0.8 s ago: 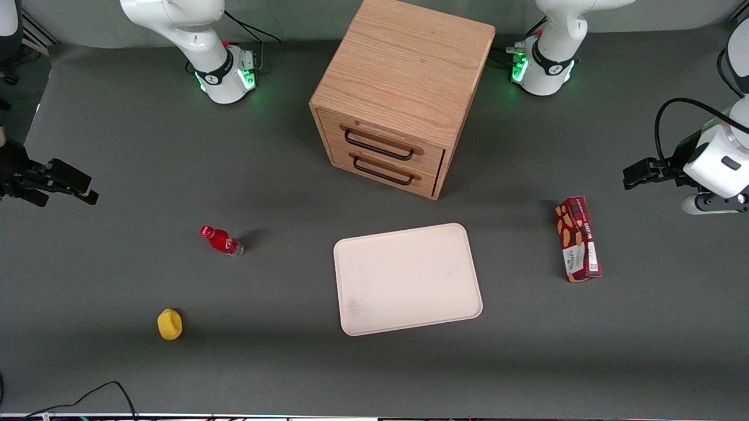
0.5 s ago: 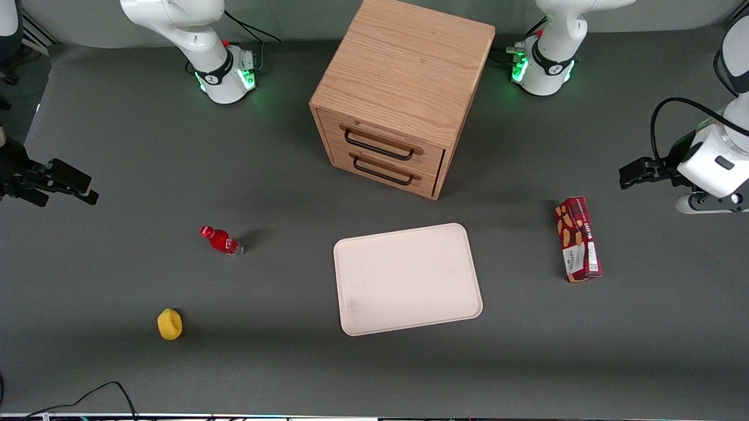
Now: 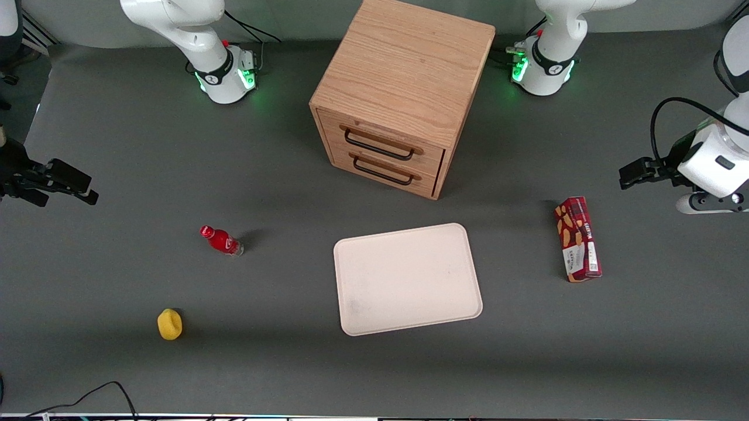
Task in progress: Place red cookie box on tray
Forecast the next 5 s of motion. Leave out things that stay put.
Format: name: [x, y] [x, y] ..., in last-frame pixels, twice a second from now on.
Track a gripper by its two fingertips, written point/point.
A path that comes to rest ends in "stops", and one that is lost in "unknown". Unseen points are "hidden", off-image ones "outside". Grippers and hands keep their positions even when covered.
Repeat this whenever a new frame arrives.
red cookie box: [578, 239] [578, 239] [578, 239] [578, 239] [578, 239] [577, 240] [517, 248] [472, 260] [463, 265] stops
gripper: [624, 185]/[671, 182] [624, 186]/[671, 183] [620, 189]/[666, 186] [593, 231]/[632, 230] [576, 243]/[602, 241] [585, 243]/[587, 243] [526, 252]/[528, 252] [471, 266]/[473, 265] [461, 272]/[465, 271] [463, 268]/[492, 260] [547, 240]/[589, 230]

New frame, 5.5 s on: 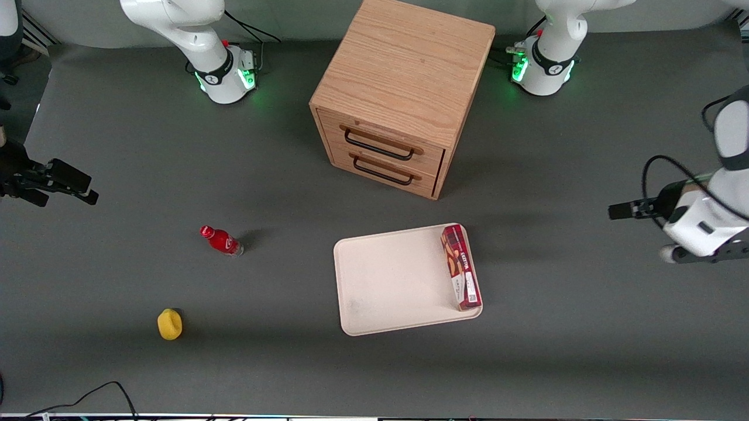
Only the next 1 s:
gripper: [613, 213]/[656, 209] [632, 190]/[676, 186] [616, 185]/[661, 182]

